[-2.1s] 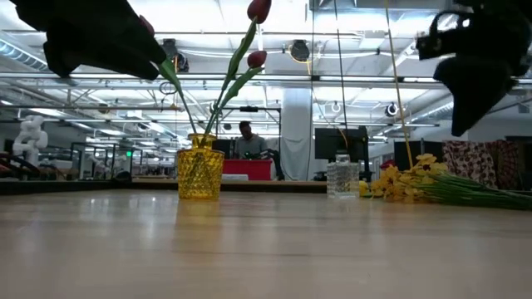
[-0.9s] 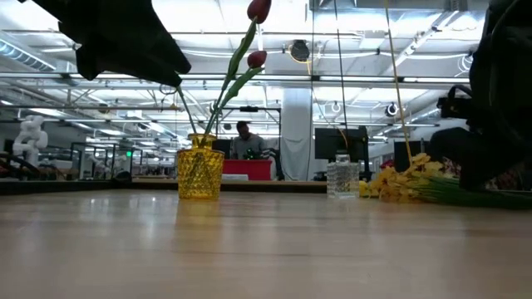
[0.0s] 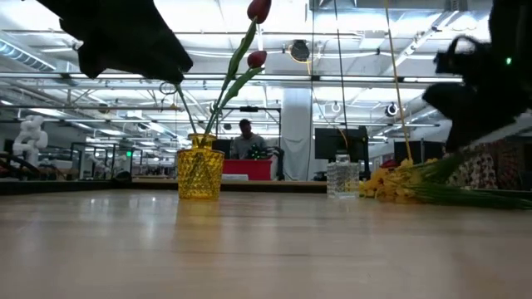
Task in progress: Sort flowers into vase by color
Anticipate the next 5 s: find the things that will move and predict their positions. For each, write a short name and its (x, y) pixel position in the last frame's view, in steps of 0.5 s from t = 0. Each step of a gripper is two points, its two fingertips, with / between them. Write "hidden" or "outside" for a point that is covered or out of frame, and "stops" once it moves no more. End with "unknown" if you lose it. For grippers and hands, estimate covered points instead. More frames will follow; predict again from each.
yellow daffodil bunch: (442, 168) (442, 180) (442, 180) (442, 181) (441, 177) (402, 116) (359, 48) (332, 2) hidden hidden hidden
robot's left gripper: (184, 79)/(192, 66) (207, 40)/(213, 18) (209, 38)/(215, 15) (216, 44)/(222, 23) (215, 45)/(222, 24) (216, 44)/(222, 23) (228, 16)/outside outside outside outside outside
robot's right gripper: (449, 150)/(449, 150) (441, 102)/(441, 102) (447, 165)/(464, 166) (434, 182)/(456, 185) (443, 183)/(444, 183) (419, 147)/(420, 147) (386, 32)/(386, 32) outside outside outside outside

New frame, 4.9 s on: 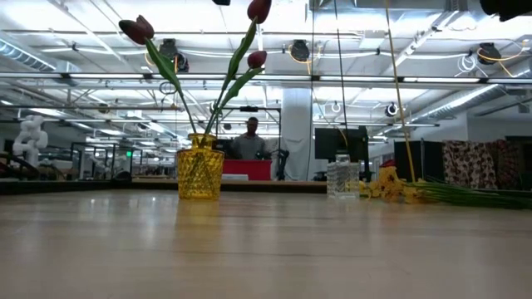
yellow daffodil bunch: hidden hidden hidden hidden (274, 2) (269, 2) (269, 2) (273, 2) (307, 2) (334, 2) (335, 14)
robot's left gripper: outside outside outside outside outside outside outside outside outside (264, 3)/outside (271, 11)/outside
robot's right gripper: outside outside outside outside outside outside outside outside outside outside (337, 3)/(337, 3)

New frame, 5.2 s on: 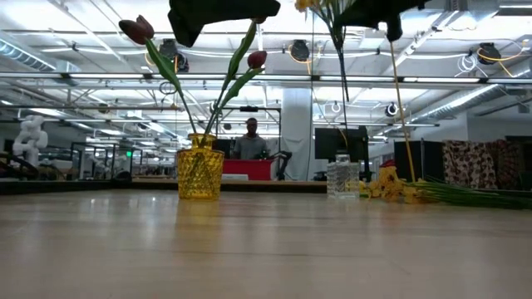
yellow daffodil bunch: (332, 21) (324, 53) (320, 74) (319, 87) (318, 98) (317, 108) (318, 114) (319, 118) stops
robot's right gripper: (335, 21)/(335, 22) (327, 58)/(327, 58) (324, 87)/(324, 87) (323, 93)/(323, 93) (320, 108)/(320, 108) (319, 114)/(321, 114) (324, 123)/(326, 124) (325, 128)/(331, 130) (339, 121)/(350, 125) (373, 115)/(384, 122) (430, 130)/(439, 134)

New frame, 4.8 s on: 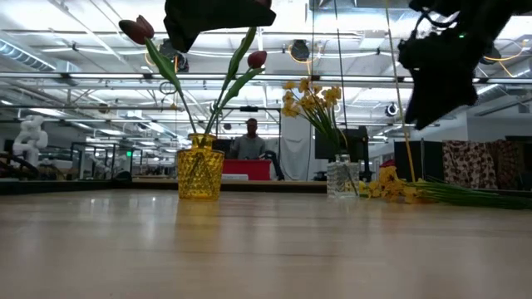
yellow daffodil bunch: (441, 191) (441, 191) (441, 191) (441, 191) (441, 189) (434, 166) (423, 110) (411, 17) hidden hidden hidden
robot's left gripper: (273, 17)/outside (273, 17)/outside (274, 19)/outside (274, 19)/outside (274, 19)/outside (274, 21)/outside (274, 21)/outside (278, 11)/outside outside outside outside
robot's right gripper: (404, 123)/(414, 129) (459, 147)/(467, 149) (457, 180)/(464, 168) (465, 206)/(471, 194) (460, 205)/(460, 205) (449, 181)/(449, 181) (444, 125)/(444, 126) outside outside outside outside

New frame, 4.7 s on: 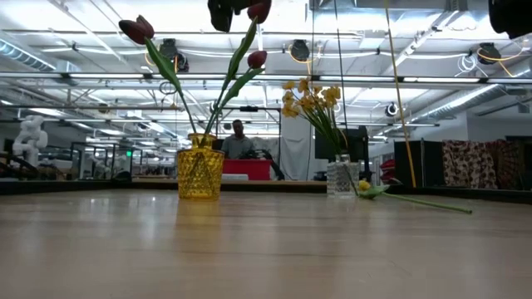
yellow daffodil bunch: hidden hidden hidden hidden (220, 2) (239, 2) (310, 5) (350, 20) (375, 37) (376, 54) (375, 61)
robot's left gripper: outside outside outside outside outside outside (253, 2)/outside (251, 6)/outside (264, 39)/(282, 8) stops
robot's right gripper: outside outside outside outside outside outside outside outside (370, 53)/(370, 53) (367, 71)/(367, 71) (367, 69)/(367, 69)

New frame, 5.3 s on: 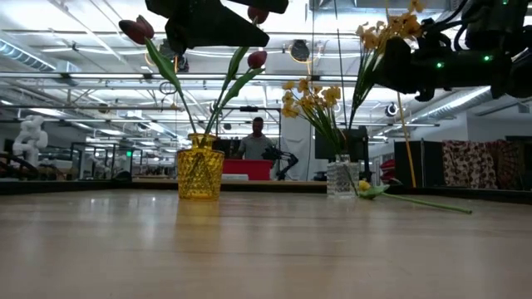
yellow daffodil bunch: (374, 62) (372, 69) (372, 69) (372, 70) (371, 75) (371, 84) (371, 94) (371, 104) stops
robot's left gripper: (267, 39)/(284, 7) (267, 39)/(284, 7) (268, 41)/(286, 10) (269, 42)/(287, 11) (269, 43)/(288, 13) (270, 44)/(288, 14) (270, 44)/(288, 15) (272, 44)/(289, 12) (272, 44)/(289, 12) (273, 45)/(290, 13) (277, 51)/(294, 21)
robot's right gripper: (365, 77)/(365, 77) (362, 83)/(362, 83) (363, 81)/(363, 81) (363, 85)/(363, 85) (361, 89)/(362, 90) (360, 103)/(364, 106) (359, 118)/(369, 123) (363, 140)/(378, 144) (377, 171)/(392, 179) (382, 171)/(395, 182) (369, 175)/(382, 180)

